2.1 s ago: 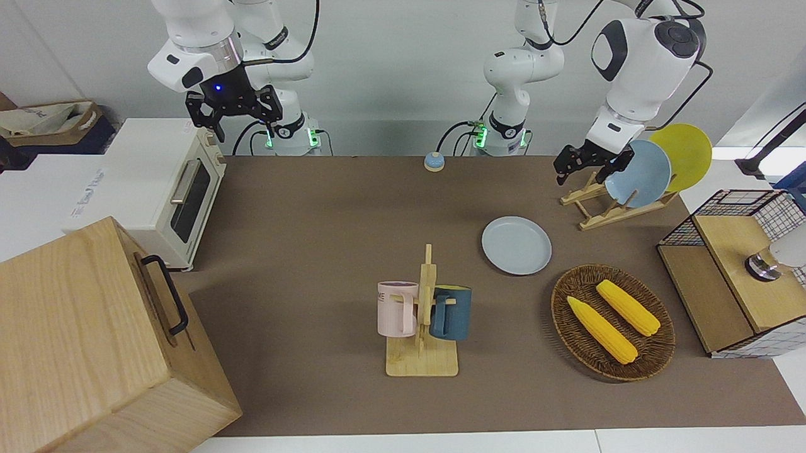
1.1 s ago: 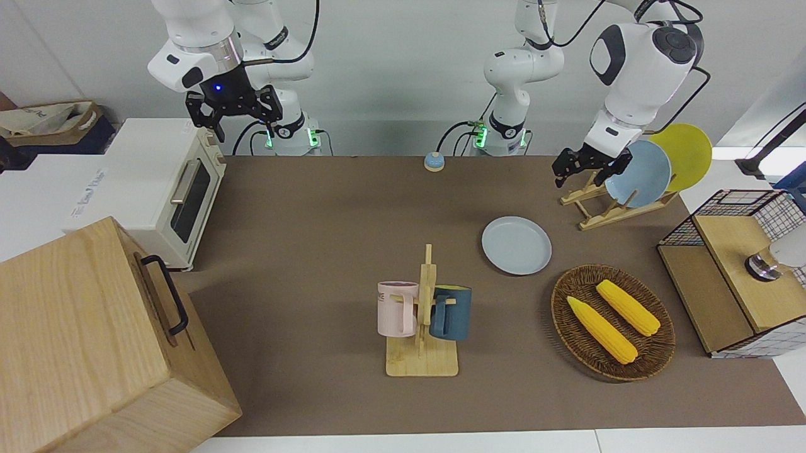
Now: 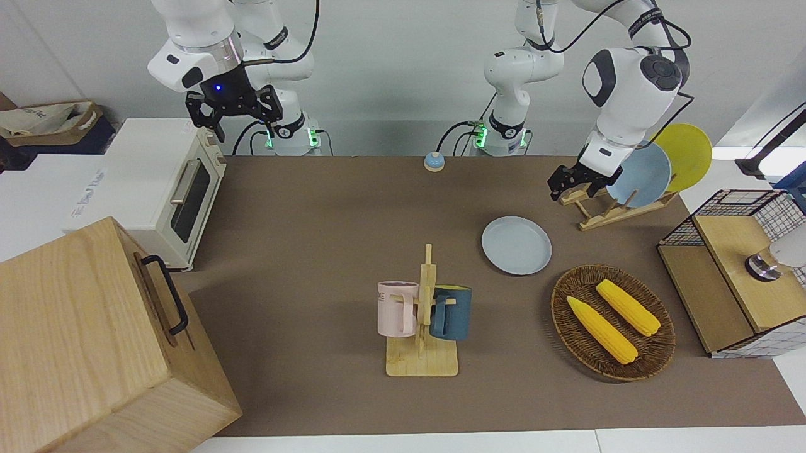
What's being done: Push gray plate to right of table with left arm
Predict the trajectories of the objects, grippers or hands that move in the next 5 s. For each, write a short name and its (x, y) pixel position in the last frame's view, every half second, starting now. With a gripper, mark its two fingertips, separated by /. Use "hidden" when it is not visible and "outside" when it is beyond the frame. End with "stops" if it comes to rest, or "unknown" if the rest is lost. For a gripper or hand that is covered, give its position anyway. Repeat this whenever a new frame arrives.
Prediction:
gray plate: (516, 245) (516, 245) (516, 245) (516, 245) (516, 245) (516, 245) (516, 243) (515, 238) (508, 239) (480, 238) (453, 236)
robot's left gripper: (554, 198)/(588, 195) (544, 210)/(575, 205) (538, 218)/(568, 212) (535, 223)/(563, 217) (531, 230)/(559, 224) (529, 233)/(555, 228) (537, 234)/(549, 231) (542, 233)/(543, 232) (534, 232)/(535, 232) (505, 230)/(506, 230) (478, 226)/(479, 225)

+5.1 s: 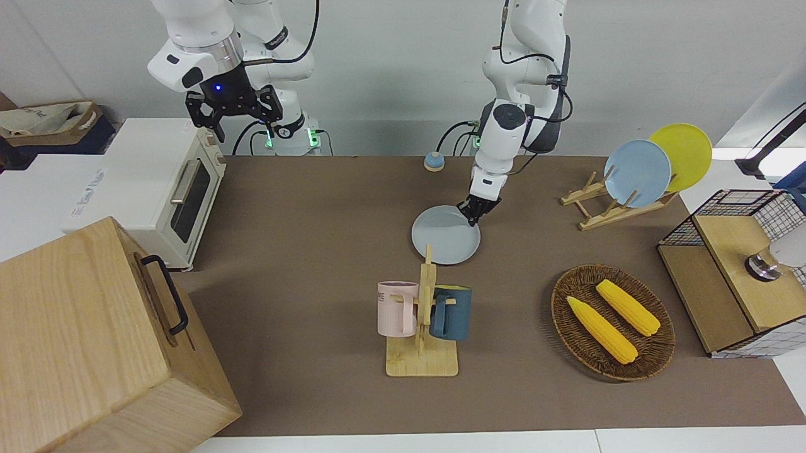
gray plate: (446, 235) (438, 234) (419, 233) (391, 235) (362, 238) (342, 239) (335, 239) stops
robot's left gripper: (472, 224)/(473, 224) (452, 223)/(453, 223) (429, 226)/(430, 225) (399, 227)/(400, 226) (382, 228)/(383, 228) (365, 227)/(366, 226) (360, 227)/(361, 227) (354, 232)/(372, 225) (368, 234)/(396, 221) (408, 224)/(440, 208) (461, 218)/(496, 203)

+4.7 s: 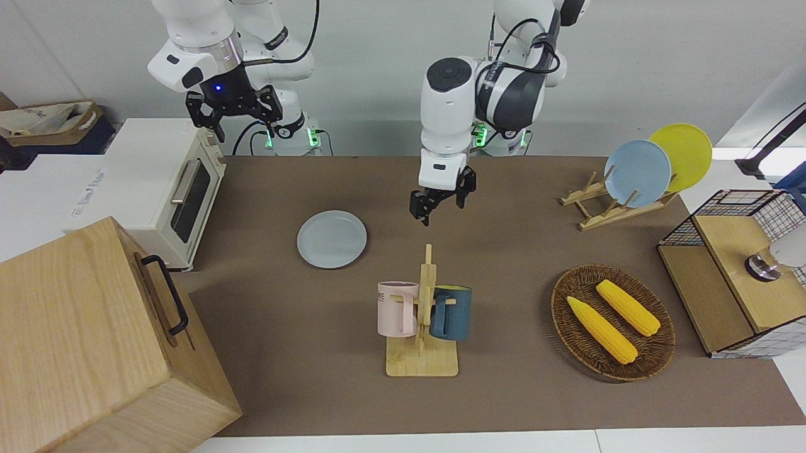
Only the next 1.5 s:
robot's left gripper: (425, 223)/(457, 207) (487, 209)/(523, 196) (574, 177)/(613, 171) (569, 172)/(606, 168)

